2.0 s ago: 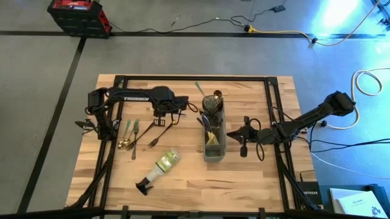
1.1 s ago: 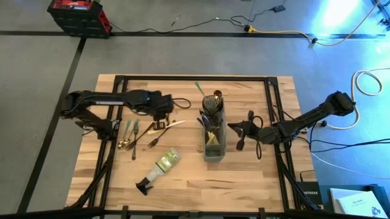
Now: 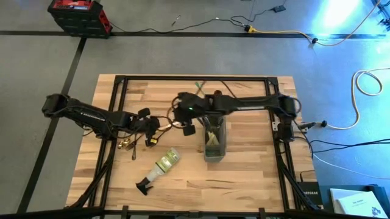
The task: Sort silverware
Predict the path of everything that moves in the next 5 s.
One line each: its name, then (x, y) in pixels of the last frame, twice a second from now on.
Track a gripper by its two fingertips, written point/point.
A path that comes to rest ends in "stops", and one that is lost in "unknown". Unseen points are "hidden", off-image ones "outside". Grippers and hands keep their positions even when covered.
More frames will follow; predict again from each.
robot's right gripper: (174, 119)/(173, 113) (171, 124)/(169, 118) (171, 127)/(170, 121) (173, 123)/(172, 117) (172, 122)/(171, 116) (165, 122)/(164, 117) (173, 127)/(172, 121) (173, 127)/(172, 122) (173, 125)/(173, 122) stops

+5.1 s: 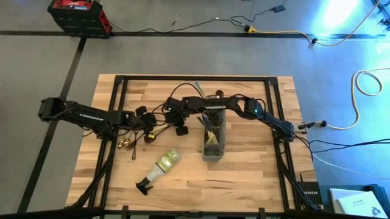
dark metal fork: (159, 134) (159, 134) (160, 134) (162, 136) (166, 137) stops
robot's left gripper: (156, 123)/(156, 124) (156, 123)/(156, 125) (156, 123)/(156, 125) (159, 126)/(160, 129) (162, 126)/(163, 132) (158, 125)/(159, 131) (158, 129)/(158, 131) (157, 129)/(158, 131) (157, 128)/(157, 130) (156, 125)/(157, 127) (156, 124)/(156, 126)

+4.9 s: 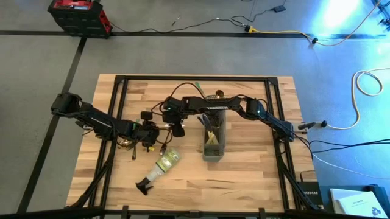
yellow-handled knife: (166, 128) (167, 127) (168, 127) (169, 127) (169, 126) (169, 126) (171, 123) (180, 114) (190, 104) (202, 110) hidden
robot's left gripper: (156, 124)/(156, 126) (157, 123)/(157, 125) (158, 123)/(158, 125) (160, 123)/(160, 125) (160, 123)/(159, 124) (161, 124)/(161, 129) (166, 121)/(167, 129) (166, 124)/(169, 133) (169, 130)/(173, 140) (175, 136)/(178, 146) (182, 140)/(183, 149)
robot's right gripper: (168, 128)/(168, 123) (165, 125)/(165, 119) (163, 129)/(163, 123) (162, 129)/(163, 126) (162, 127)/(162, 127) (162, 129)/(162, 128) (169, 121)/(169, 121) (173, 102)/(173, 102) (185, 98)/(184, 97) (210, 103)/(210, 103) (212, 116)/(212, 116)

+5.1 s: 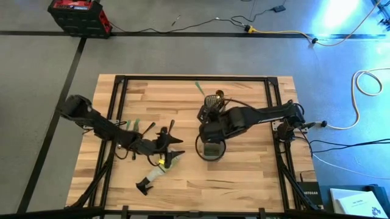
robot's left gripper: (184, 142)/(185, 151) (186, 145)/(187, 154) (186, 145)/(187, 154) (186, 144)/(187, 153) (171, 125)/(176, 132) (162, 136)/(164, 143) (167, 146)/(168, 154) (169, 153)/(168, 161) (166, 138)/(169, 144) stops
robot's right gripper: (213, 116)/(213, 116) (217, 121)/(217, 121) (219, 122)/(216, 122) (219, 122)/(216, 121) (218, 132)/(216, 130) (215, 151)/(213, 149) stops

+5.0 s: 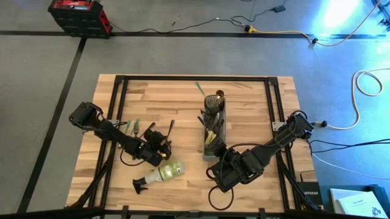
dark metal fork: (167, 138) (172, 139) (174, 133) (175, 122) (173, 112) (183, 92) (200, 99) (209, 110) (213, 117) stops
robot's left gripper: (168, 138)/(171, 142) (171, 141)/(171, 141) (171, 133)/(171, 133) (172, 125)/(172, 125) (170, 116)/(170, 116) (174, 89)/(174, 89) (188, 90)/(188, 90) (199, 99)/(199, 99) (198, 97)/(198, 97) (199, 102)/(199, 102) (204, 103)/(204, 103)
robot's right gripper: (216, 150)/(214, 147) (221, 144)/(219, 142) (228, 142)/(227, 139) (241, 132)/(242, 129) (234, 139)/(235, 136) (234, 139)/(234, 137) (233, 141)/(233, 138) (233, 141)/(233, 138) (233, 141)/(233, 138) (234, 140)/(234, 137) (231, 142)/(231, 139)

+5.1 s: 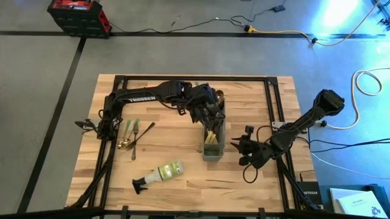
robot's left gripper: (204, 103)/(204, 103) (205, 101)/(203, 102) (201, 92)/(198, 95) (163, 68)/(164, 72) (155, 114)/(156, 116) (145, 133)/(146, 135) (138, 134)/(139, 134) (136, 137)/(137, 137) (138, 136)/(139, 136) (137, 138)/(138, 138) (136, 139)/(136, 139)

